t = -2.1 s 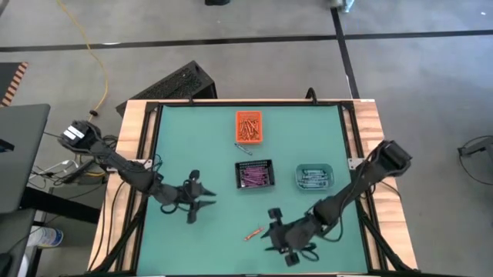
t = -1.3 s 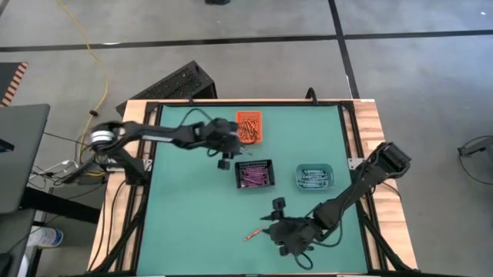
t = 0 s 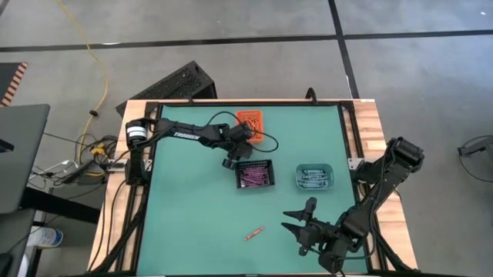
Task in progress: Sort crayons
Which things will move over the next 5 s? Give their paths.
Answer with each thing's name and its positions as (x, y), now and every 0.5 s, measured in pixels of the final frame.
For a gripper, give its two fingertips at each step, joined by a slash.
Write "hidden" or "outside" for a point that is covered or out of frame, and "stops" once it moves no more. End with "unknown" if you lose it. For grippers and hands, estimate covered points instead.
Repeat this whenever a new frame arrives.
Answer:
blue crayon: hidden (240, 152) hidden hidden hidden (274, 168) (289, 170) (304, 172) stops
robot's left gripper: (245, 149)/(243, 154) (237, 151)/(236, 155) (220, 159)/(219, 160) (222, 156)/(222, 156) (241, 153)/(241, 153) (280, 174)/(280, 174) (305, 179)/(305, 179) (298, 165)/(299, 172) (235, 136)/(237, 145) (212, 185)/(212, 193) (207, 199)/(205, 208)
robot's right gripper: (282, 223)/(284, 213) (282, 223)/(283, 213) (281, 222)/(282, 212) (280, 222)/(282, 212) (279, 216)/(282, 206) (278, 211)/(282, 201) (278, 215)/(282, 205) (282, 221)/(286, 211) (276, 236)/(276, 225) (251, 248)/(247, 238) (248, 242)/(245, 232)

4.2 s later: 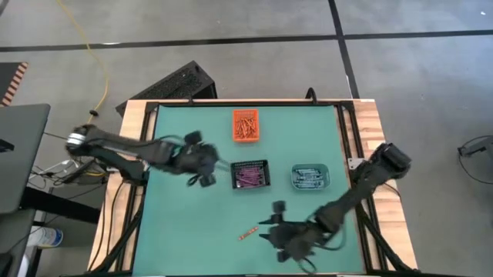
orange crayon: (248, 233) (248, 233) (248, 233) (248, 233) (246, 232) (251, 223) (250, 188) (248, 148) (248, 124) stops
robot's left gripper: (216, 148)/(218, 157) (209, 198)/(207, 207) (210, 200)/(209, 209) (214, 203)/(212, 213) stops
robot's right gripper: (262, 235)/(262, 224) (247, 243)/(245, 233) (250, 240)/(247, 230) (253, 235)/(251, 226) (251, 232)/(250, 228) (254, 229)/(254, 228) (255, 198)/(255, 198) (250, 139)/(250, 139) (247, 124)/(248, 124) (246, 124)/(249, 123) (250, 133)/(253, 129)

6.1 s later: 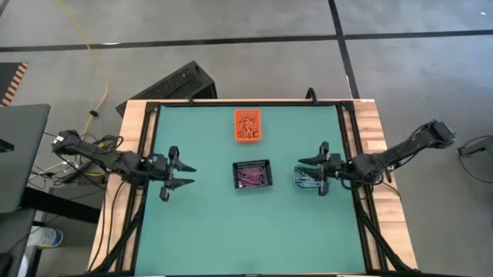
robot's left gripper: (196, 171)/(195, 180) (196, 173)/(195, 182) (195, 170)/(194, 179) (195, 167)/(194, 176) (192, 158)/(193, 167) (193, 157)/(194, 166) (194, 162)/(195, 171) stops
robot's right gripper: (298, 167)/(298, 161) (300, 165)/(300, 159) (303, 164)/(304, 158) stops

